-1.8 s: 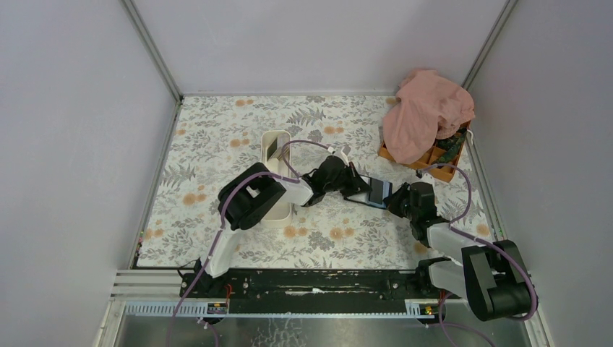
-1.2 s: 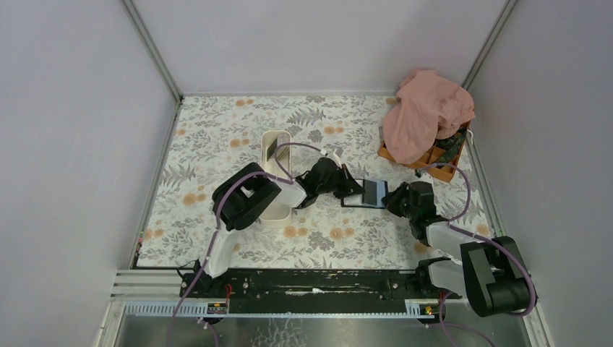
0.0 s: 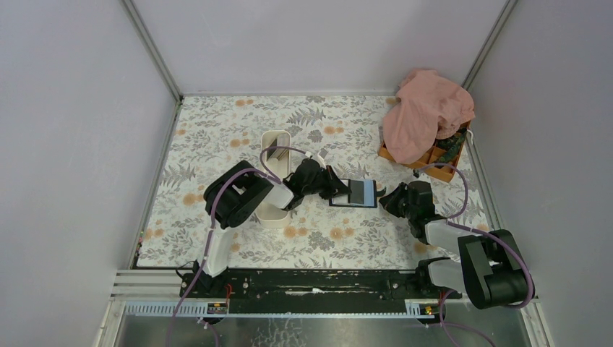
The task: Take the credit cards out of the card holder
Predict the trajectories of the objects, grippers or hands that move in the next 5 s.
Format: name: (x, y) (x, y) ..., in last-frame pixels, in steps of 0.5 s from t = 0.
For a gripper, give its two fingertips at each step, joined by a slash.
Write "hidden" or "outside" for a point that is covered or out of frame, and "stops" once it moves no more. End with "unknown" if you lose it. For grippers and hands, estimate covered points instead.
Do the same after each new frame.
robot's left gripper: (349, 190)/(350, 189) (349, 190)/(352, 189) (354, 187)/(357, 186) (353, 191)/(357, 189) (351, 192)/(356, 190) (355, 189)/(358, 188) (357, 190)/(359, 188) (356, 190)/(359, 188) (354, 190)/(360, 188) (358, 189)/(365, 187) (362, 190)/(367, 188)

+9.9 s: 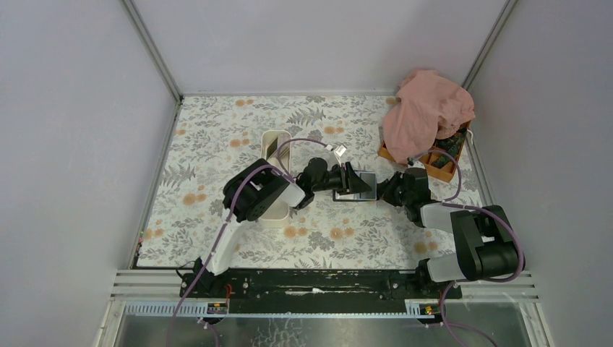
dark credit card: (367, 186) (362, 185) (357, 184) (353, 185) (350, 185) (341, 181) (333, 177) (333, 171) (341, 176) (348, 178) (348, 177)
robot's left gripper: (367, 188)/(371, 187) (358, 187)/(363, 184) (355, 189)/(360, 186) (350, 189)/(354, 186) (349, 189)/(349, 189) (339, 185)/(339, 185) (331, 183)/(331, 183) (334, 178)/(334, 178) (343, 185)/(343, 185) (348, 188)/(348, 188) (348, 184)/(350, 185)
robot's right gripper: (377, 190)/(377, 190) (374, 188)/(374, 188) (374, 188)/(374, 188) (374, 188)/(374, 188) (374, 188)/(374, 188) (373, 188)/(373, 188) (372, 188)/(372, 188) (358, 188)/(361, 189) (352, 189)/(354, 188) stops

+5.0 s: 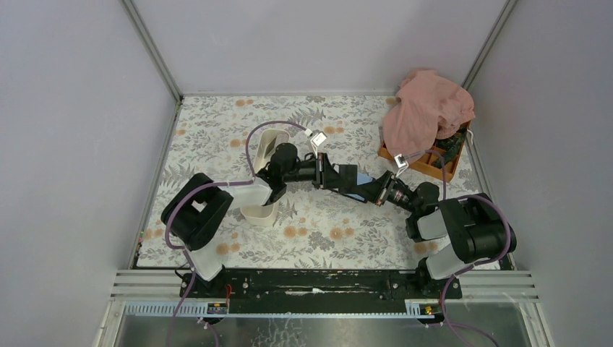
dark credit card: (348, 177) (341, 186) (339, 187) (338, 188) (338, 188) (338, 188) (332, 179) (302, 153) (277, 143) (273, 146) (272, 146)
robot's left gripper: (348, 183)/(350, 184) (344, 170)/(345, 171) (340, 175)/(341, 178) (338, 168)/(340, 171) (338, 168)/(339, 170) (336, 177)/(336, 177) (334, 172)/(334, 172) (298, 138)/(298, 138) (268, 137)/(268, 137) (270, 136)/(270, 136) (269, 131)/(269, 131)

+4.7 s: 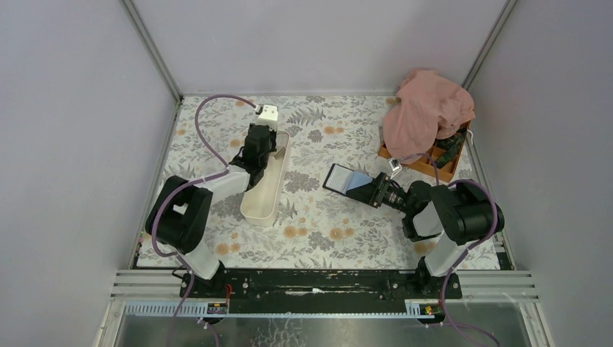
black card holder with blue sleeves: (348, 183) (348, 183) (348, 183) (348, 183) (348, 183) (349, 183) (349, 183) (348, 196) (351, 209) stops
robot's left gripper: (267, 129)/(267, 129) (269, 136)/(269, 136) (266, 131)/(272, 132) (267, 127)/(275, 129) (332, 152)/(332, 152) (344, 160)/(344, 160) (347, 157)/(347, 157) (344, 181)/(344, 181) (339, 191)/(339, 191) (320, 192)/(320, 192) (314, 184)/(314, 184)
robot's right gripper: (347, 192)/(350, 193) (347, 193)/(350, 193) (347, 193)/(350, 194) (347, 193)/(350, 193) (364, 182)/(364, 182) (372, 195)/(374, 196) (372, 196)/(374, 197) (371, 195)/(373, 195) (360, 195)/(366, 195) (336, 199)/(353, 194) (335, 210)/(352, 203)

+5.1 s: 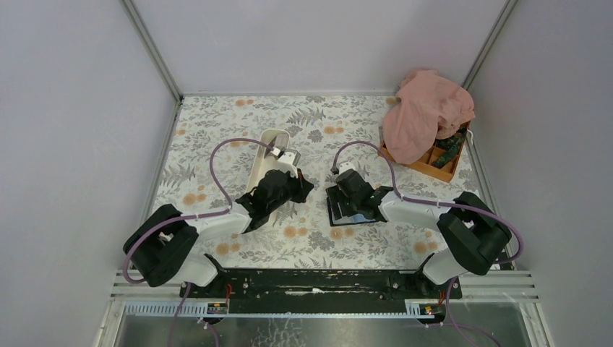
robot's right gripper: (334, 211)/(351, 203) (342, 208)/(348, 206) (347, 206)/(347, 206) (346, 205)/(350, 203) (328, 210)/(347, 200) (330, 215)/(347, 206) (333, 213)/(345, 208) (339, 209)/(340, 208) (341, 206)/(342, 206) (338, 212)/(353, 206) (346, 207)/(349, 206)

